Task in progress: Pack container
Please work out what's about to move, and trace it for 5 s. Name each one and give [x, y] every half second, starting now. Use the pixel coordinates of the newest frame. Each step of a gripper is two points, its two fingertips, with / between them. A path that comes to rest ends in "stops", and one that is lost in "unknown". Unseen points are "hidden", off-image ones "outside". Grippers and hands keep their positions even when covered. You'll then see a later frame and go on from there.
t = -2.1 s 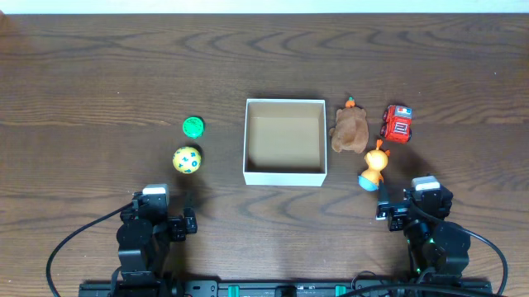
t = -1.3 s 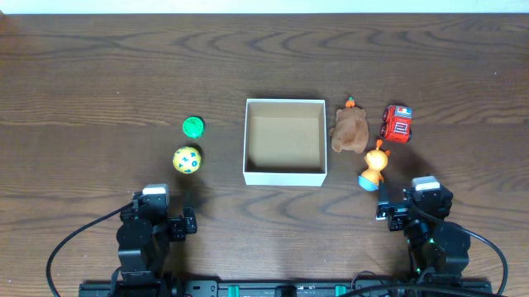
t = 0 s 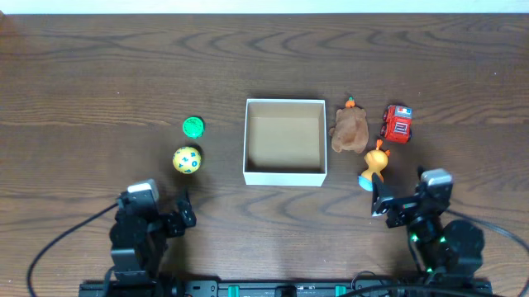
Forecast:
brown capybara plush: [350, 128] [350, 128] [350, 128] [350, 127] [345, 123] [300, 96] [270, 123] [265, 128] stops
robot's left gripper: [143, 196]/[184, 189] [135, 164]/[179, 155] [137, 157]/[180, 149] [138, 163]/[181, 155] stops
robot's right gripper: [374, 173]/[416, 167] [385, 121]/[430, 124] [342, 109]/[383, 108] [338, 123]/[371, 127] [349, 124]/[356, 125] [300, 88]/[309, 87] [266, 122]/[274, 123] [256, 117]/[284, 118] [376, 75]/[411, 91] [400, 113]/[432, 131] [388, 123]/[416, 137]

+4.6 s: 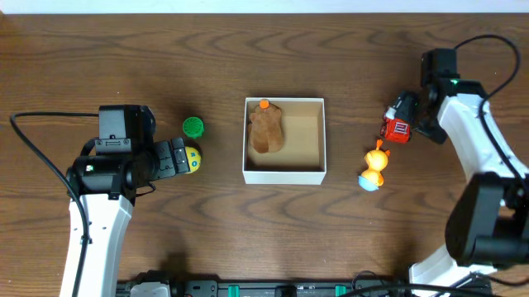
red toy fire truck: [397, 124] [398, 124] [398, 124] [340, 115] hidden [296, 134] stops
orange and blue toy duck: [374, 167] [374, 167] [374, 167] [374, 167] [374, 167] [374, 167] [374, 167] [374, 167] [372, 167] [337, 141] [306, 124]
robot's right gripper: [396, 115]/[428, 132] [388, 126]/[414, 139] [387, 127]/[411, 136] [337, 99]/[365, 102] [289, 129]/[315, 132] [283, 124]/[314, 127] [372, 104]/[410, 119] [372, 158]/[403, 171] [367, 172]/[387, 182] [371, 165]/[371, 165] [303, 132]/[303, 132]

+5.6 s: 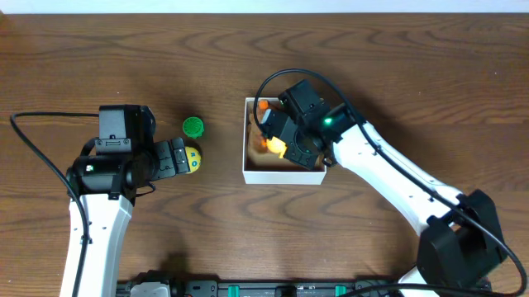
orange and blue toy duck: [285, 150] [289, 159] stops
yellow ball with blue marks: [187, 160] [187, 160] [187, 160] [187, 160] [187, 160] [187, 160] [204, 152] [246, 132] [272, 120] hidden [289, 149]
robot's left gripper: [138, 163]/[181, 155] [138, 163]/[181, 155] [138, 163]/[181, 155] [138, 163]/[181, 152] [149, 158]/[189, 153] [169, 163]/[201, 164] [174, 165]/[193, 166] [215, 109]/[234, 114] [279, 137]/[296, 147] [266, 127]/[303, 146] [264, 126]/[284, 135]
robot's right gripper: [294, 148]/[296, 145] [295, 143]/[322, 109] [418, 100]/[463, 116] [428, 105]/[471, 126] stops

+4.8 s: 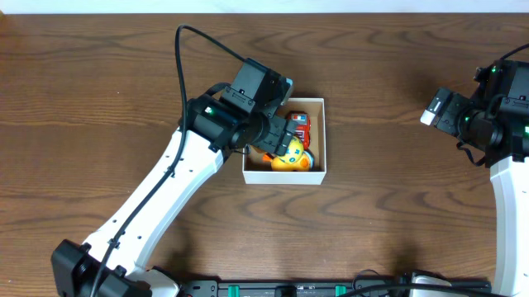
robot's left gripper: [257, 122]/[287, 135] [259, 129]/[277, 137] [183, 112]/[210, 115] [185, 131]/[213, 133] [176, 123]/[203, 123] [181, 124]/[208, 123] [182, 128]/[209, 128] [185, 132]/[206, 131] [183, 132]/[203, 132] [179, 114]/[202, 114] [182, 123]/[207, 124]

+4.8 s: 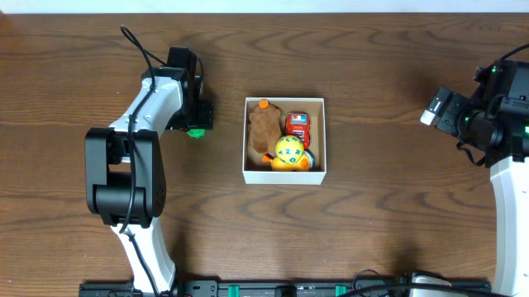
green round ridged toy: [195, 127] [195, 127] [194, 132] hidden hidden hidden [312, 143] stops
robot's left gripper: [181, 123]/[206, 124] [183, 126]/[207, 126] [186, 130]/[203, 130] [195, 103]/[216, 106] [288, 119]/[306, 128] [296, 125]/[324, 142] [243, 97]/[287, 118] [183, 113]/[233, 131] [177, 101]/[229, 117] [103, 129]/[162, 130] [129, 170]/[177, 169]

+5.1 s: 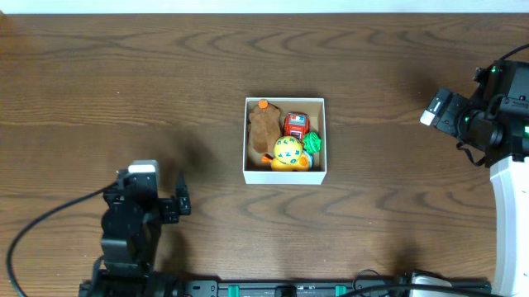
robot's left gripper: [133, 173]/[179, 172] [136, 186]/[180, 182] stops
robot's right gripper: [428, 106]/[471, 126] [428, 106]/[471, 127] [428, 106]/[471, 127] [428, 106]/[471, 127] [428, 106]/[471, 127] [440, 118]/[492, 134] [409, 174]/[456, 183] [388, 184]/[431, 187] [381, 183]/[424, 182] stops

